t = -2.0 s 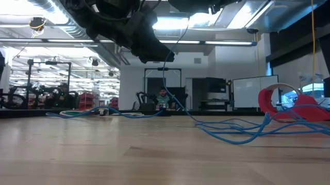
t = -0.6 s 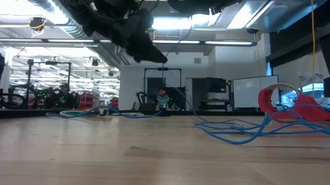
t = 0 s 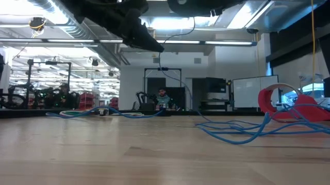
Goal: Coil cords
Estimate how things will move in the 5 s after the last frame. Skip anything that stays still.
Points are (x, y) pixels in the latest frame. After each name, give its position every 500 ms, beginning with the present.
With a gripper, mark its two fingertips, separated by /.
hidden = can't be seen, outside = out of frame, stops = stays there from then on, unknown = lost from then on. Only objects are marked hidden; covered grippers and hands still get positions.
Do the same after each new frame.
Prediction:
blue cable: (245, 119) (246, 119) (246, 119) (249, 118) stops
black spool: (182, 2) (185, 14) (181, 25) (180, 25) hidden hidden hidden hidden (196, 4) (190, 24) (178, 32)
robot's left gripper: (162, 50)/(162, 50) (157, 38)/(157, 38) (153, 41)/(153, 41) (159, 28)/(159, 28) (172, 15)/(172, 15) (175, 8)/(175, 7) (176, 21)/(177, 21) (173, 34)/(173, 34) (166, 40)/(166, 40) (159, 28)/(160, 28) (165, 18)/(165, 18)
robot's right gripper: (180, 15)/(180, 15) (185, 26)/(185, 26) (182, 46)/(182, 46) (181, 39)/(181, 39) (167, 10)/(168, 11) outside outside outside (191, 5)/(191, 6) (191, 40)/(191, 40) (179, 46)/(179, 46)

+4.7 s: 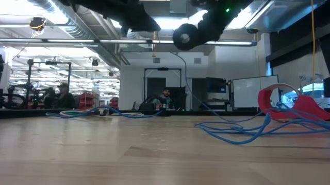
blue cable: (251, 118) (251, 118) (255, 117) (262, 116) (263, 116) (262, 115) (262, 115) (262, 115) (257, 116) (244, 116) (234, 116)
black spool: (186, 37) (173, 28) hidden hidden hidden hidden hidden hidden hidden hidden (184, 25)
robot's left gripper: (160, 29)/(160, 29) (171, 18)/(171, 18) (174, 23)/(174, 23) (174, 29)/(174, 29) (174, 27)/(175, 26) (191, 20)/(195, 13) (206, 20)/(210, 13) (205, 25)/(205, 25) (190, 39)/(190, 39) (171, 33)/(172, 33) (166, 17)/(166, 17)
robot's right gripper: (189, 47)/(189, 47) (173, 42)/(173, 42) (165, 26)/(166, 26) outside outside outside outside outside outside (194, 4)/(194, 4) (186, 37)/(187, 37)

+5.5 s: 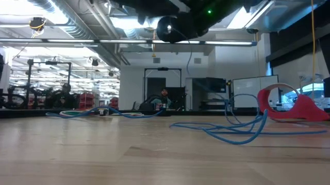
blue cable: (235, 116) (237, 116) (233, 117) (228, 117) (224, 118) (223, 118) (222, 118) (222, 118) (222, 119) (220, 120) (217, 121)
black spool: (171, 29) (171, 8) (173, 7) (176, 5) (178, 3) (178, 3) (178, 2) (178, 2) hidden (199, 1) (197, 14)
robot's left gripper: (179, 11)/(179, 10) (182, 22)/(183, 21) (178, 30)/(178, 29) (188, 12)/(189, 6) (194, 19)/(196, 13) (186, 24)/(189, 19) (192, 22)/(194, 16) (193, 18)/(194, 16) (195, 27)/(195, 26) (186, 35)/(186, 35) (176, 37)/(176, 36)
robot's right gripper: (170, 42)/(171, 42) (167, 25)/(168, 25) (169, 9)/(169, 10) (171, 10)/(171, 11) (171, 10)/(171, 11) (171, 11)/(171, 11) (171, 11)/(171, 11) (171, 10)/(171, 11) outside outside (199, 29)/(199, 29)

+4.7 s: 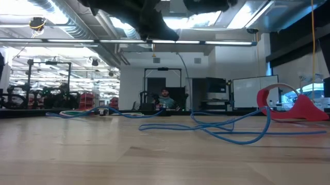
blue cable: (219, 120) (217, 121) (213, 121) (208, 119) (206, 118) (206, 118) (206, 118) (203, 119) (200, 119) stops
black spool: (199, 1) (195, 24) (183, 34) (174, 31) (172, 26) (173, 27) (173, 27) (176, 31) (179, 35) (182, 39) (175, 37)
robot's left gripper: (178, 39)/(178, 39) (174, 31)/(175, 31) (177, 20)/(177, 20) (181, 18)/(181, 17) (165, 48)/(166, 47) (178, 71)/(182, 69) (189, 72)/(193, 71) (188, 72)/(188, 72) (165, 60)/(165, 60) (162, 45)/(162, 45) (168, 31)/(168, 30)
robot's right gripper: (196, 14)/(196, 15) (196, 39)/(196, 39) (188, 51)/(188, 51) (173, 39)/(173, 39) (174, 40)/(174, 40) (174, 40)/(175, 40) (174, 41)/(175, 41) (174, 39)/(175, 39) (182, 39)/(182, 39) (186, 51)/(186, 50) (175, 59)/(175, 59)

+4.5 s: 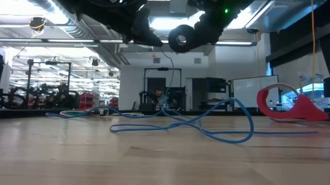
blue cable: (197, 119) (198, 119) (199, 119) (198, 115) (195, 111) (189, 109) (189, 110) (188, 110) (186, 109) (181, 110) (174, 112)
black spool: (182, 39) (175, 37) (169, 35) (168, 22) (172, 5) (171, 2) (173, 2) (174, 2) (177, 1) (183, 0) (186, 3)
robot's left gripper: (162, 45)/(162, 45) (168, 31)/(168, 30) (177, 27)/(177, 27) (176, 32)/(176, 32) (176, 37)/(176, 37) (176, 33)/(178, 31) (186, 25)/(189, 18) (195, 30)/(198, 25) (192, 43)/(192, 43) (183, 62)/(183, 62) (168, 60)/(168, 60)
robot's right gripper: (186, 51)/(186, 50) (175, 59)/(175, 59) (165, 52)/(166, 52) (162, 35)/(163, 36) (160, 14)/(161, 15) (162, 10)/(162, 11) (162, 12)/(163, 12) (163, 13)/(163, 14) (165, 9)/(165, 9) (178, 11)/(179, 11) (184, 24)/(184, 24)

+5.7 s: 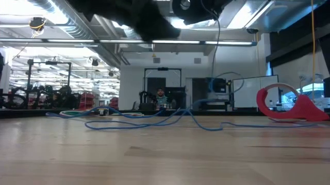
blue cable: (191, 111) (189, 111) (185, 110) (185, 110) (183, 111) (179, 113) (172, 113) (170, 110) (173, 113) (172, 117) (169, 120)
black spool: (187, 6) (188, 6) (188, 6) (188, 5) (189, 1) (199, 0) (202, 5) (194, 20) (179, 50) (161, 83) (144, 110)
robot's left gripper: (179, 37)/(181, 32) (201, 24)/(204, 18) (213, 18)/(215, 12) (214, 17)/(214, 17) (210, 23)/(210, 23) (198, 43)/(199, 43) (179, 40)/(179, 40) (173, 24)/(173, 24) (177, 12)/(177, 12) (179, 20)/(179, 20) (172, 36)/(173, 33)
robot's right gripper: (184, 24)/(185, 25) (184, 24)/(184, 24) (184, 24)/(184, 24) (184, 24)/(184, 24) (178, 13)/(178, 14) (194, 10)/(194, 10) (204, 22)/(204, 22) (195, 37)/(195, 37) (182, 47)/(182, 47) (181, 50)/(181, 50) (179, 52)/(181, 52)

